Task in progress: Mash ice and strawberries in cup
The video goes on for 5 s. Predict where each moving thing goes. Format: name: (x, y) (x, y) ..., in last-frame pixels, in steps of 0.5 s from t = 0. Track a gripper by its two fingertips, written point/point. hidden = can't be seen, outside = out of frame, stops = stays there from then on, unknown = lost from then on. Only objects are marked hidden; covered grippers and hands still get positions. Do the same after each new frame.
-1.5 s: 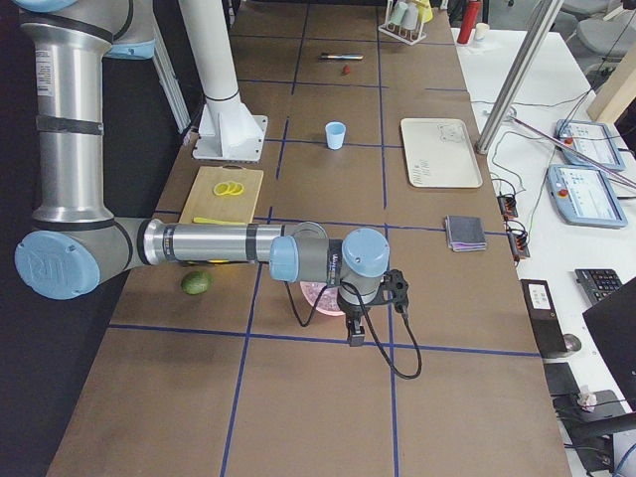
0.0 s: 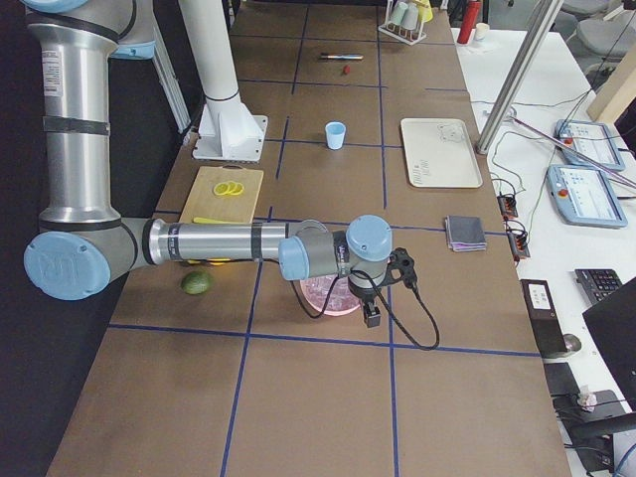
clear ice cube: (348, 294) (348, 294) (348, 294) (348, 294) (348, 294) (348, 294) (351, 286) (357, 267) (363, 249) (357, 196) (349, 152)
robot's right gripper: (358, 286)/(369, 319) (365, 254)/(372, 283) (355, 259)/(360, 285) (347, 266)/(352, 291) (346, 270)/(351, 292) (344, 273)/(348, 293) (342, 279)/(345, 291) (344, 276)/(346, 283) (357, 246)/(359, 253) (363, 190)/(364, 196) (346, 141)/(346, 146)

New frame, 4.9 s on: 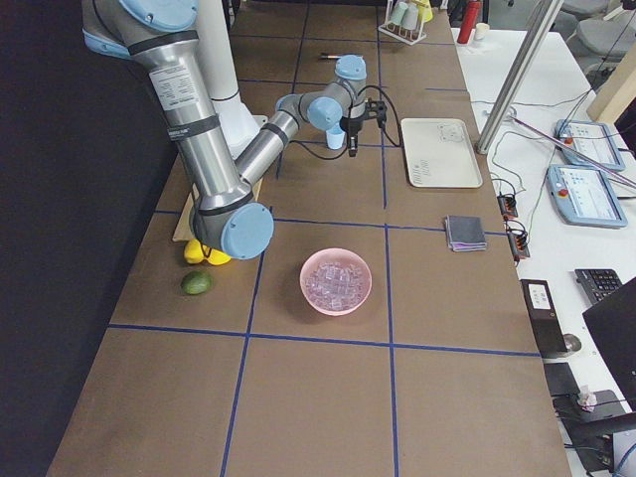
clear ice cube: (352, 155) (342, 143) (332, 130) (327, 125) (328, 127) hidden hidden hidden hidden hidden hidden
robot's right gripper: (352, 152)/(353, 156) (333, 121)/(333, 125) (327, 121)/(326, 125) (329, 122)/(328, 126) (331, 115)/(328, 128) (340, 124)/(339, 141) (348, 161)/(353, 180) (346, 195)/(353, 217) (335, 222)/(343, 244) (332, 243)/(339, 264) (330, 254)/(336, 274)

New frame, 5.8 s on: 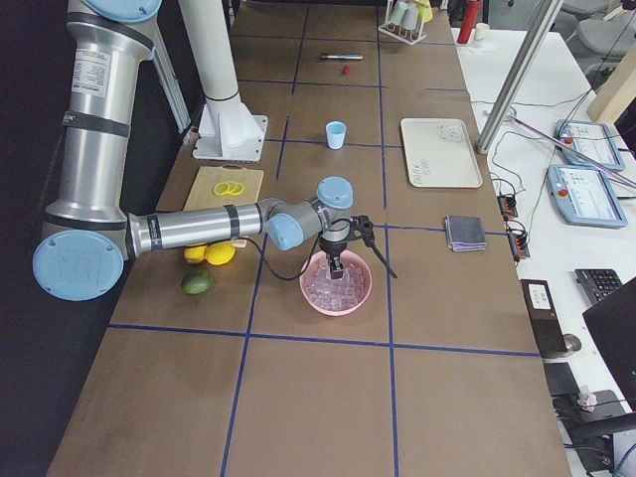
clear ice cube: (336, 279) (336, 279) (335, 275) (334, 271) (343, 231) (350, 191) (345, 157) (340, 123) (335, 121) hidden hidden
robot's right gripper: (330, 259)/(334, 277) (330, 263)/(334, 281) (330, 264)/(334, 279) (329, 266)/(331, 272) (334, 242)/(335, 248) (356, 177)/(357, 183) (352, 131)/(353, 135) (343, 112)/(343, 116) (335, 119)/(335, 122) (335, 120)/(335, 127) (340, 118)/(339, 133)

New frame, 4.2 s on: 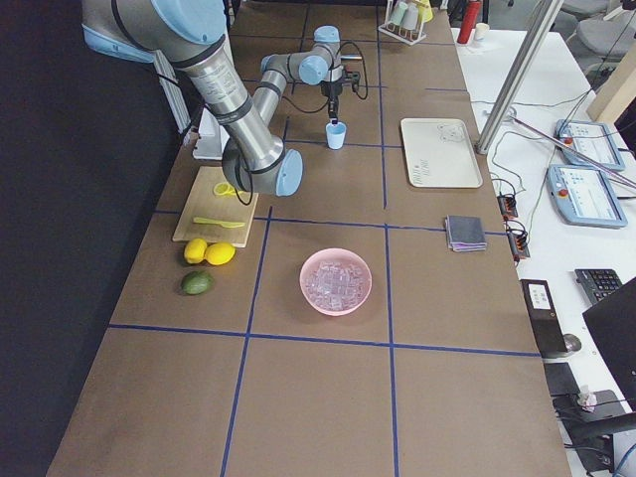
clear ice cube: (333, 291) (333, 291) (333, 291) (333, 291) (333, 291) (333, 291) (333, 291) (332, 290) (330, 288) (329, 286) (340, 243)
robot's right gripper: (335, 121)/(335, 124) (336, 118)/(335, 128) (343, 126)/(344, 142) (352, 168)/(359, 187) (338, 222)/(347, 246) (332, 259)/(339, 284) (331, 267)/(335, 291) (327, 273)/(329, 296) (325, 277)/(326, 297) (326, 283)/(326, 289) (335, 246)/(336, 252)

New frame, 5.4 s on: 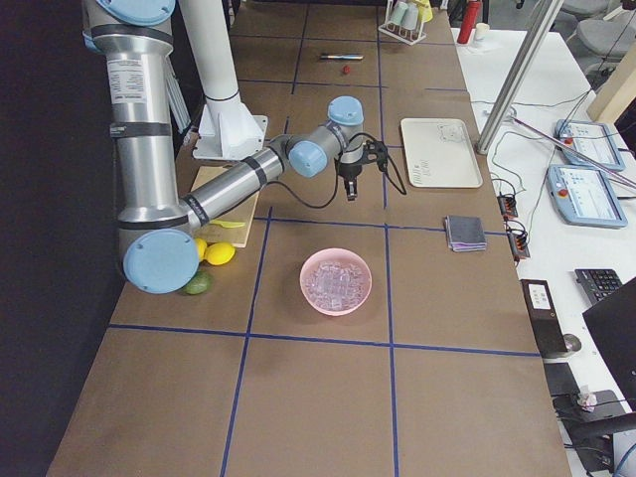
clear ice cube: (351, 199) (345, 168) (339, 137) (335, 123) (334, 125) (332, 128) hidden hidden hidden hidden hidden
robot's left gripper: outside outside outside outside outside outside outside outside outside outside/(362, 0) (362, 11)/(361, 19)
robot's right gripper: (351, 194)/(351, 200) (347, 135)/(348, 139) (340, 117)/(340, 120) (334, 123)/(334, 126) (333, 124)/(333, 128) (334, 116)/(333, 129) (347, 111)/(346, 126) (370, 134)/(374, 151) (376, 183)/(389, 204) (355, 246)/(371, 272) (321, 284)/(334, 316)

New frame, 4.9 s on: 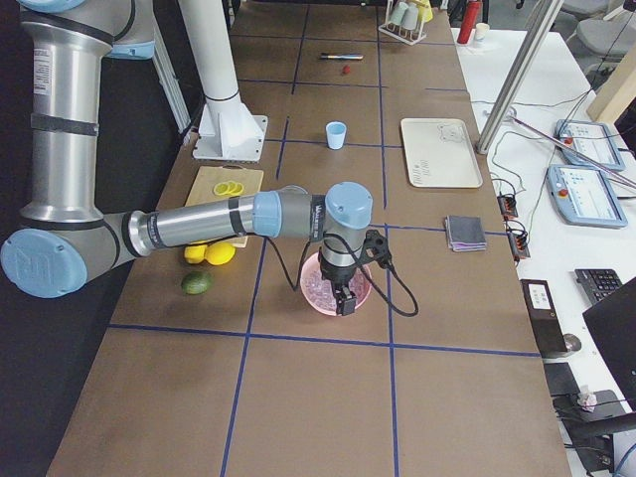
red strawberry: (346, 70) (346, 70) (346, 70) (346, 70) (346, 70) (346, 70) (349, 70) (353, 71) (356, 72) (351, 88) (345, 104)
robot's left gripper: (364, 6)/(361, 13) (354, 30)/(354, 38) (350, 51)/(350, 60) (349, 61)/(349, 71) (346, 64)/(346, 74) (346, 69)/(345, 73) (346, 69)/(346, 72) (351, 65)/(351, 68) (355, 72)/(356, 76) (356, 104)/(358, 108) (345, 118)/(347, 122)
robot's right gripper: (327, 280)/(340, 311) (317, 287)/(329, 320) stops

